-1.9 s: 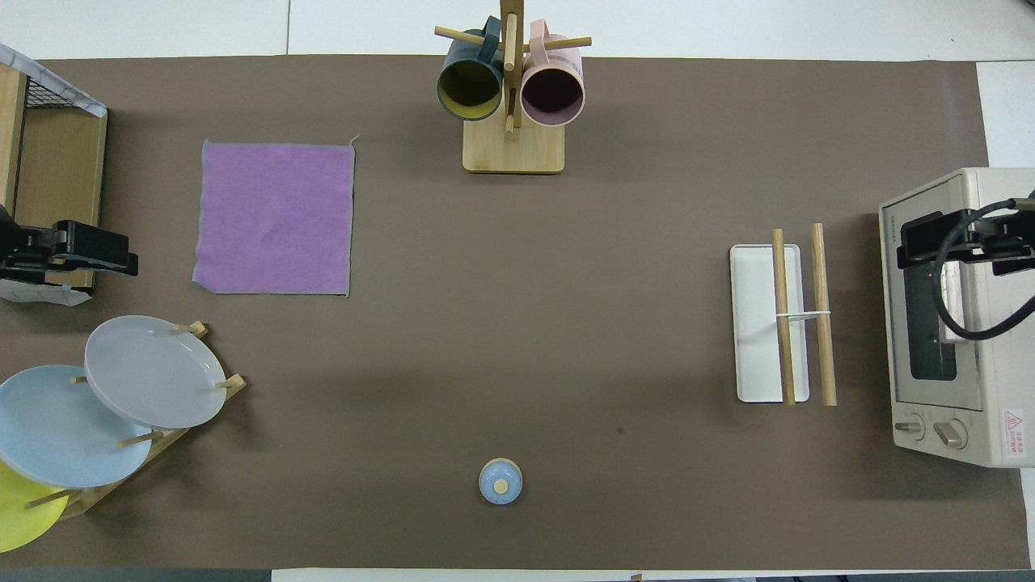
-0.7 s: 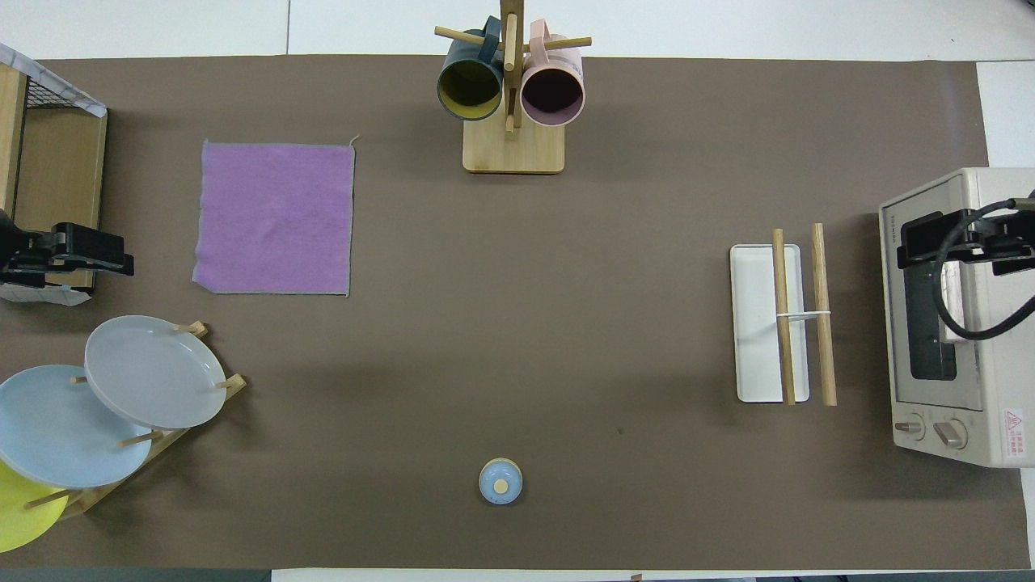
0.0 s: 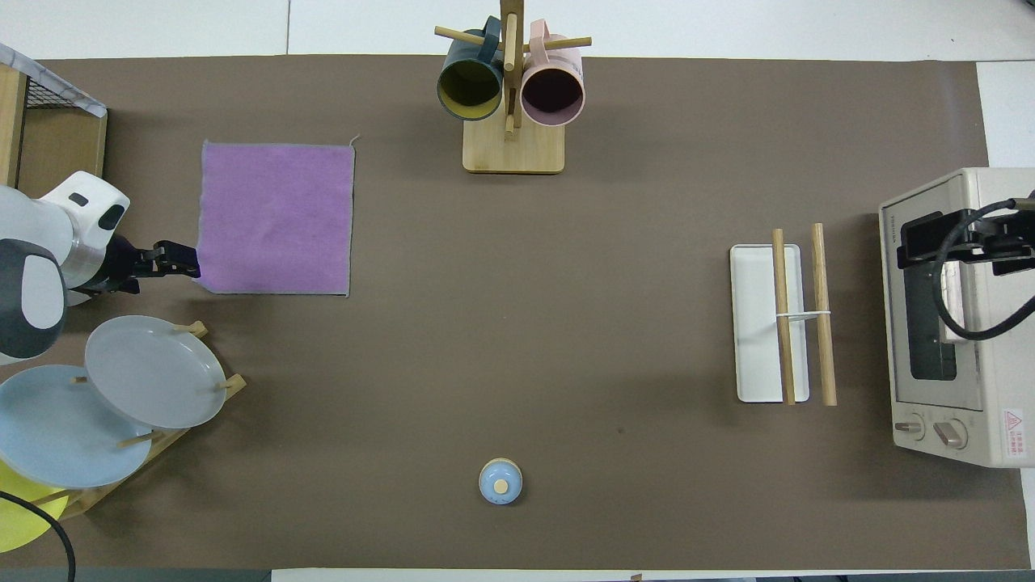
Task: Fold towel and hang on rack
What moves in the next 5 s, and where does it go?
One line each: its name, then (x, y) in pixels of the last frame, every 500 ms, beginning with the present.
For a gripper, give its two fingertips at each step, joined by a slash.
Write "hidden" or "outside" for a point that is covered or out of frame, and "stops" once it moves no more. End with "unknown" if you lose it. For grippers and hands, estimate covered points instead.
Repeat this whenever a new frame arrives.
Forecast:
purple and grey towel: (277, 218) (277, 218) (277, 218) (277, 218) (277, 218) (278, 217) (311, 221) stops
robot's left gripper: (193, 269)/(135, 284) (210, 262)/(162, 281) (215, 264)/(177, 280) (214, 268)/(199, 275) (206, 270)/(205, 271) (202, 258)/(201, 258) (332, 267)/(331, 267) (337, 279)/(327, 274) (319, 265)/(261, 253) (293, 242)/(243, 244) (307, 250)/(268, 252)

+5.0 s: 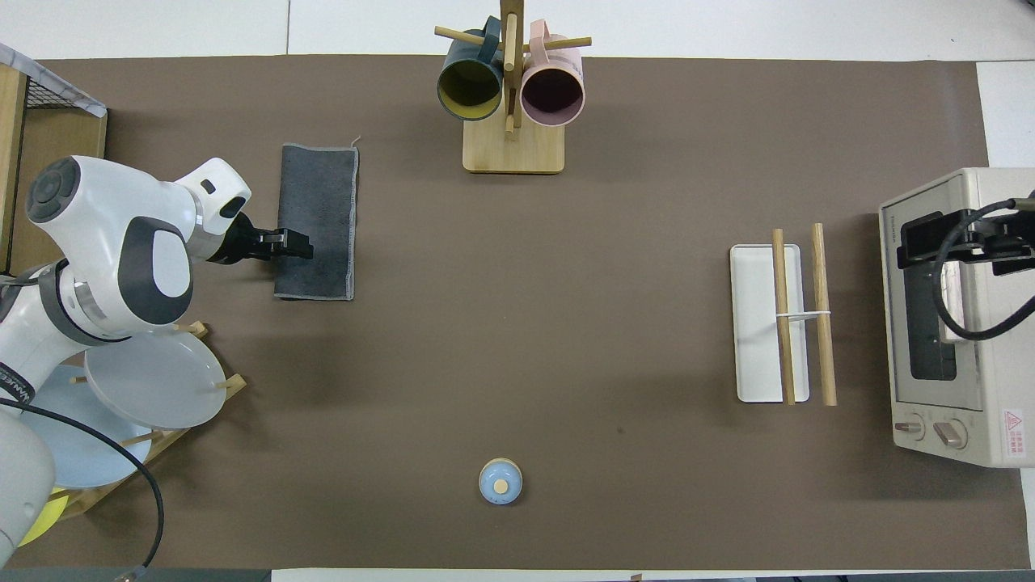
purple and grey towel: (319, 222) (319, 222) (319, 222) (316, 218) (323, 221) (379, 222) (429, 247) (463, 244) stops
robot's left gripper: (307, 250)/(268, 252) (302, 252)/(280, 253) (292, 252)/(291, 252) (284, 231)/(283, 232) (308, 198)/(307, 199) (355, 198)/(354, 200) (407, 209)/(407, 211) (445, 211)/(445, 213) stops
robot's right gripper: (994, 262)/(904, 257) (994, 262)/(904, 257) (994, 262)/(904, 257) (994, 262)/(904, 257) (1001, 263)/(911, 256) (963, 256)/(879, 247) (810, 235)/(775, 160) (646, 239)/(652, 142) (560, 274)/(571, 184) (515, 282)/(523, 200) (502, 271)/(512, 192)

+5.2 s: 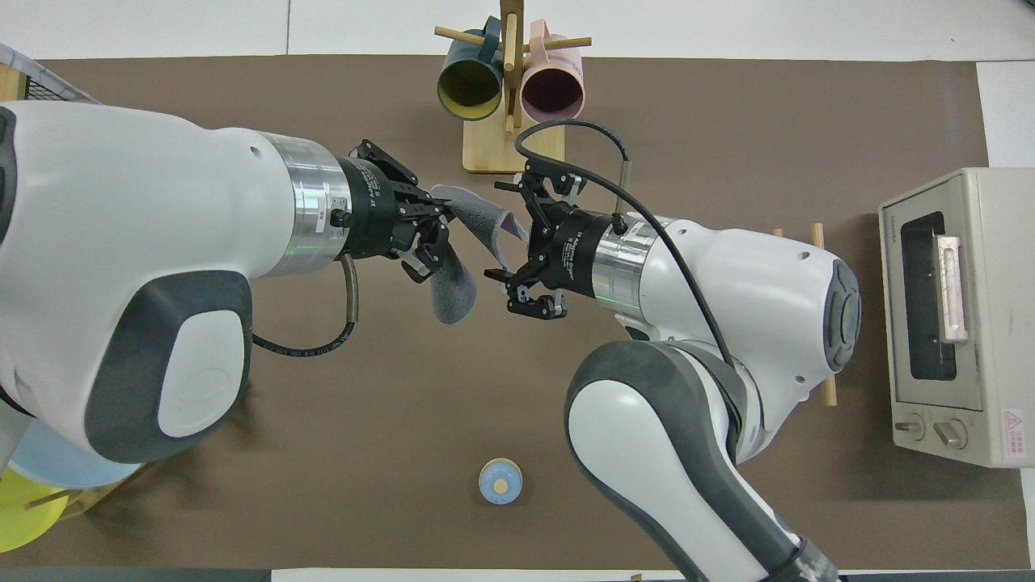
purple and grey towel: (469, 247) (467, 246) (463, 244) (488, 254) (586, 257) (693, 275) (785, 296) (804, 286) (806, 286) (785, 288) (786, 288)
robot's left gripper: (445, 208)/(446, 210) (445, 208)/(446, 210) (447, 215)/(448, 217) (432, 197)/(461, 247) (363, 169)/(388, 250) (276, 175)/(260, 254) (191, 186)/(143, 244) (145, 227)/(65, 253) (107, 262)/(19, 278) (112, 279)/(22, 290) (116, 274)/(27, 281)
robot's right gripper: (492, 268)/(501, 188) (481, 234)/(483, 198) (481, 216)/(481, 214) (488, 225)/(488, 223) (585, 235)/(584, 234) (707, 241)/(706, 239) (822, 262)/(820, 261) (862, 270)/(861, 269) (871, 271)/(867, 270) (899, 277)/(844, 262) (939, 264)/(866, 250)

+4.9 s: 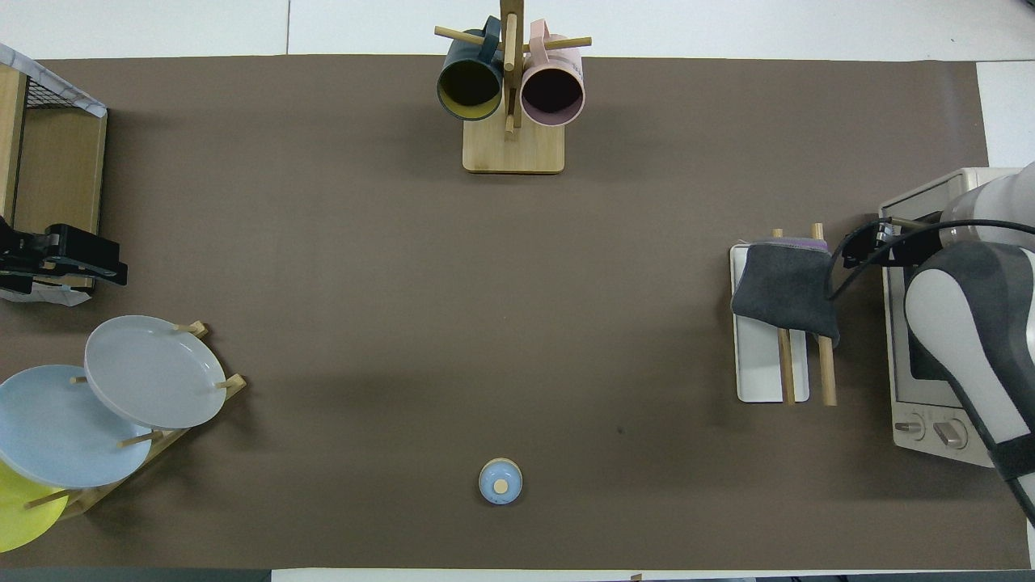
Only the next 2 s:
robot's right gripper: (917, 275)/(848, 258) (1022, 249)/(934, 232) outside/(970, 263) stops

